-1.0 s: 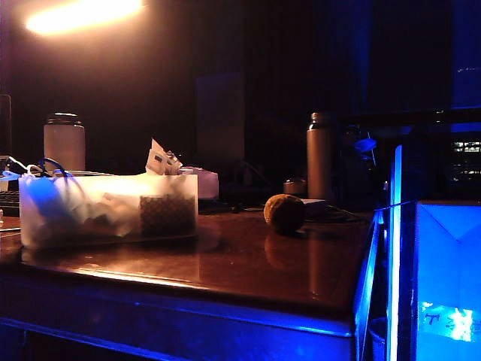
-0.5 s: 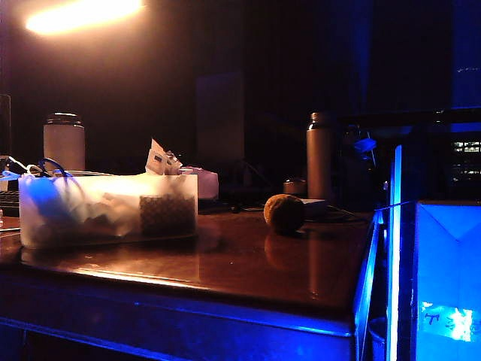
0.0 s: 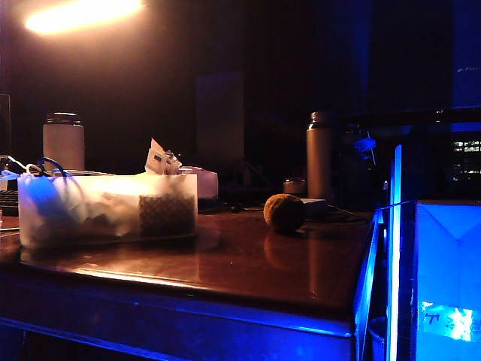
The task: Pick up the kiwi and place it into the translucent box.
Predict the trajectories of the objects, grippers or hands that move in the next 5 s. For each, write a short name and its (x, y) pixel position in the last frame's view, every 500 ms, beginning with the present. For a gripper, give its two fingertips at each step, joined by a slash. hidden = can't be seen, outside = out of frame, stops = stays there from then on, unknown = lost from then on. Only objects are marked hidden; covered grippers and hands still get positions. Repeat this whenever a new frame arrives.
brown kiwi: (285, 214) (285, 214) (285, 214) (285, 214) (285, 214) (285, 214) (285, 214) (281, 204) (263, 137) (189, 94) (144, 148)
robot's left gripper: outside outside (39, 22)/(40, 21) (42, 17)/(47, 14) (56, 6)/(62, 2) (62, 3)/outside stops
robot's right gripper: outside outside (397, 34)/(399, 35) (291, 157)/(313, 165) (267, 176)/(309, 179) (255, 197)/(298, 201) (252, 210)/(296, 213) (259, 211)/(291, 214) (240, 126)/(269, 134) (159, 83)/(190, 96) (106, 120)/(155, 132)

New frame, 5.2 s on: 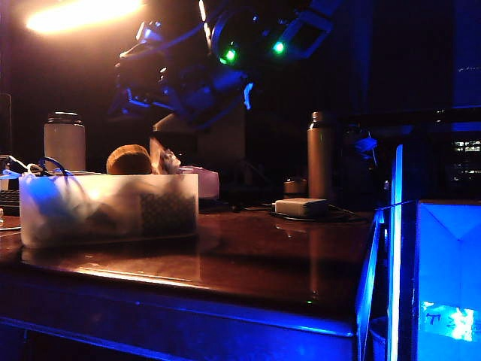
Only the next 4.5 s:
robot's left gripper: (61, 2)/outside outside outside outside outside outside outside outside stops
robot's right gripper: (111, 114)/(158, 126) (198, 61)/(200, 61) outside outside outside outside outside outside stops

